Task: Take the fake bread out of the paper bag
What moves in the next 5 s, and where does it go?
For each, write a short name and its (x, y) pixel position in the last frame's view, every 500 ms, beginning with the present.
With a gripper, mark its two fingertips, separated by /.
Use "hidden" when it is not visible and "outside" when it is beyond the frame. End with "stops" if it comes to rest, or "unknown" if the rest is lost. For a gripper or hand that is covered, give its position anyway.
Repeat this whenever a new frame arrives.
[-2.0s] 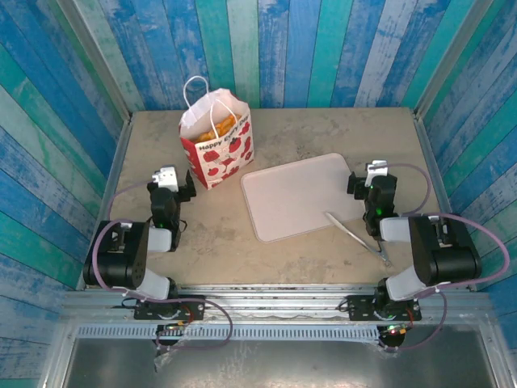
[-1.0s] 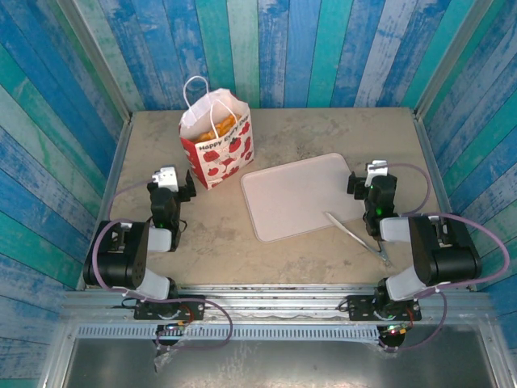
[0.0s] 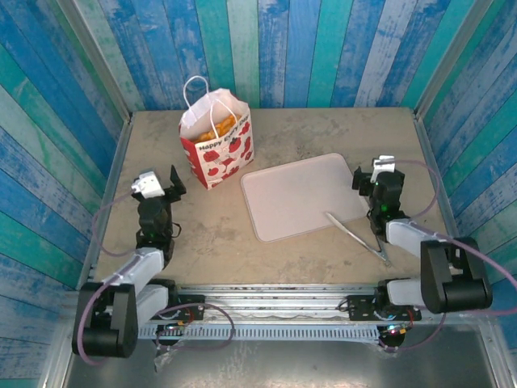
pale pink tray: (303, 197) (303, 197) (303, 197) (303, 197) (303, 197) (303, 197) (306, 192) (310, 183) (313, 178) stops
white-tipped metal tongs: (364, 230) (364, 230) (364, 230) (364, 230) (364, 230) (364, 229) (365, 227) (370, 218) stops
robot's left gripper: (145, 176)/(172, 167) (157, 181)/(182, 174) (200, 200)/(223, 198) (235, 224)/(258, 234) (243, 236)/(264, 250) (250, 233)/(272, 247) (257, 226)/(278, 237) (265, 217)/(284, 227) (262, 211)/(281, 222) (254, 213)/(277, 227) (247, 180)/(275, 193)
robot's right gripper: (360, 168)/(390, 170) (372, 172)/(402, 180) (353, 200)/(382, 207) (350, 225)/(381, 233) (360, 231)/(390, 243) (361, 240)/(390, 254) (355, 229)/(383, 242) (350, 220)/(378, 232) (347, 208)/(375, 218) (352, 195)/(380, 207) (365, 186)/(393, 200)

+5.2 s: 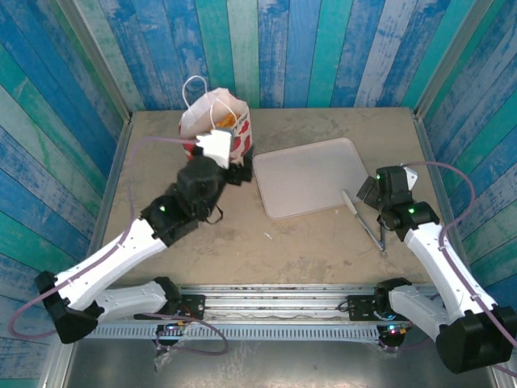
red and white paper bag: (217, 141) (217, 141) (217, 141) (217, 141) (217, 141) (216, 137) (216, 133) (216, 132) (216, 131) (217, 131) (213, 125)
white-tipped metal tongs: (372, 218) (372, 218) (372, 218) (372, 218) (372, 218) (372, 218) (372, 218) (371, 215) (370, 209) (368, 203) (345, 213)
orange braided bread: (217, 133) (217, 133) (217, 133) (217, 133) (217, 133) (216, 130) (216, 127) (216, 126) stops
robot's left gripper: (219, 141)/(253, 148) (165, 101)/(197, 99) (165, 98)/(193, 100) (178, 103)/(199, 106) (185, 104)/(200, 107) (193, 106)/(195, 106) (194, 101)/(194, 101) (194, 99)/(195, 99) (195, 100)/(195, 100) (193, 98)/(193, 98) (193, 92)/(193, 92)
robot's right gripper: (368, 185)/(396, 201) (369, 189)/(398, 204) (372, 186)/(402, 201) (381, 186)/(410, 203) (390, 193)/(416, 213) (391, 207)/(415, 228) (385, 216)/(402, 233) (377, 221)/(388, 231) (383, 226)/(385, 227) (375, 213)/(377, 214) (351, 220)/(353, 221)

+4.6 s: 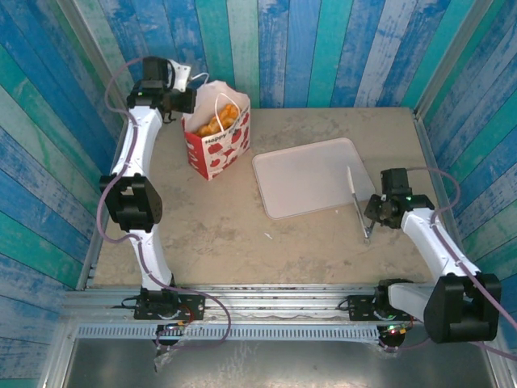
red and white paper bag: (217, 131) (213, 124) (214, 123) (217, 129) (223, 137) (229, 145) (230, 150) (230, 150) (229, 151) (234, 158) (237, 161)
white-tipped metal tongs: (368, 203) (342, 215) (330, 220) (330, 220) (330, 220) (330, 220) (328, 219) (323, 216) (321, 215) (317, 199) (308, 183)
orange braided bread: (217, 124) (214, 122) (214, 124) (215, 130) (222, 140) (227, 146) (229, 149) (228, 150) (227, 150) (232, 153) (235, 155)
smooth oval bread loaf: hidden hidden hidden (213, 130) (219, 136) (223, 141) (225, 143) (224, 143) (223, 143) (226, 146) (228, 148)
small ridged bread roll: hidden (226, 130) (228, 134) (228, 140) (235, 150) (240, 155) (241, 157) (240, 158) (240, 158) (244, 161) (246, 162)
robot's left gripper: (193, 98)/(193, 98) (193, 92)/(193, 92) (199, 93)/(199, 93) (199, 101)/(199, 101) (209, 109)/(209, 109) (216, 116)/(216, 116) (216, 122)/(216, 122) (216, 122)/(216, 122) (215, 122)/(215, 122) (217, 130)/(217, 130) (228, 136)/(228, 136)
robot's right gripper: (376, 213)/(378, 214) (351, 220)/(353, 220) (338, 225)/(341, 226) (330, 227)/(344, 229) (324, 228)/(351, 232) (316, 235)/(344, 237) (313, 226)/(341, 228) (316, 223)/(334, 224) (317, 223)/(323, 223) (312, 204)/(317, 204) (304, 192)/(309, 192)

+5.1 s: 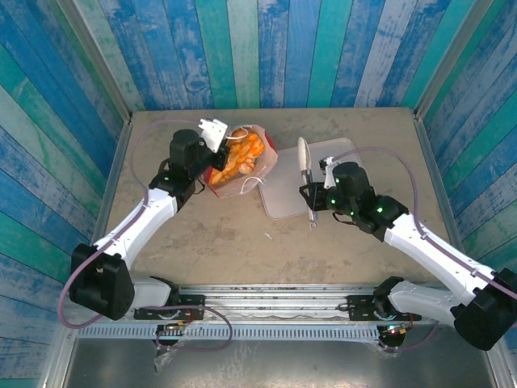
white-tipped metal tongs: (307, 182) (304, 177) (299, 177) (275, 182) (271, 178) (271, 179) (266, 177) (264, 175) (267, 176) (269, 183) (271, 189)
orange braided bread: (235, 155) (235, 156) (235, 156) (238, 158) (243, 160) (244, 160) (244, 160) (243, 160) (243, 162) stops
robot's left gripper: (228, 137)/(228, 137) (229, 137)/(229, 137) (229, 138)/(229, 138) (233, 141)/(233, 141) (238, 146)/(238, 146) (238, 147)/(238, 147) (239, 147)/(239, 147) (239, 147)/(239, 147) (236, 144)/(236, 144) (232, 140)/(232, 140) (231, 139)/(231, 139)
robot's right gripper: (301, 189)/(308, 189) (298, 186)/(310, 186) (292, 185)/(302, 186) (272, 189)/(281, 189) (269, 184)/(280, 186) (268, 185)/(279, 189) (262, 184)/(273, 190) (261, 182)/(269, 186) (263, 182)/(270, 185) (265, 191)/(271, 193) (267, 195)/(273, 197)

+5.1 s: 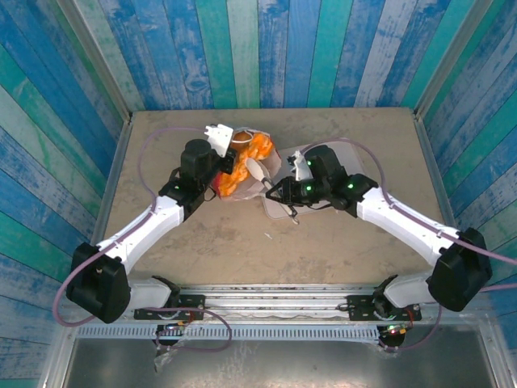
white-tipped metal tongs: (271, 189) (284, 189) (319, 170) (342, 170) (322, 182) (302, 182) (297, 180) (294, 181) (299, 185) (306, 191) (295, 191)
orange braided bread: (245, 165) (256, 164) (296, 137) (320, 145) (300, 173) (282, 181) (277, 181) stops
robot's right gripper: (267, 196)/(273, 197) (280, 196)/(286, 196) (315, 175)/(323, 176) (337, 177)/(345, 177) (322, 190)/(330, 190) (301, 190)/(308, 189) (292, 189)/(302, 187) (288, 189)/(300, 187) (294, 190)/(305, 188) (301, 197)/(311, 197) (301, 194)/(312, 194)

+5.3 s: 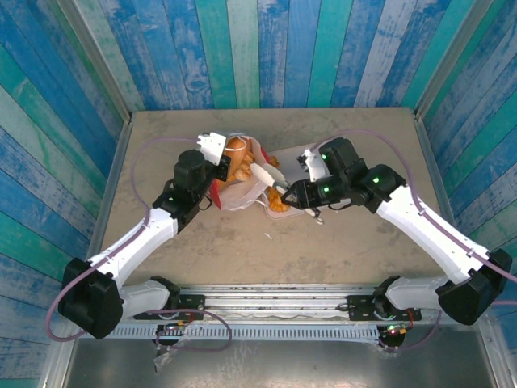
white-tipped metal tongs: (286, 191) (270, 182) (258, 174) (254, 172) (251, 172) (251, 171) (253, 174) (258, 175) (269, 179) (279, 177) (290, 176)
smooth oval bread loaf: (232, 161) (232, 161) (232, 161) (232, 161) (232, 162) (232, 162) (233, 164) (234, 166) (241, 167) (251, 162) (261, 157)
robot's right gripper: (283, 199)/(294, 198) (262, 192)/(273, 192) (253, 183)/(265, 184) (250, 179)/(263, 181) (246, 178)/(259, 180) (247, 178)/(255, 179) (249, 180)/(257, 182) (256, 181)/(264, 182) (265, 185)/(273, 185) (275, 186)/(283, 186) (286, 184)/(295, 183)

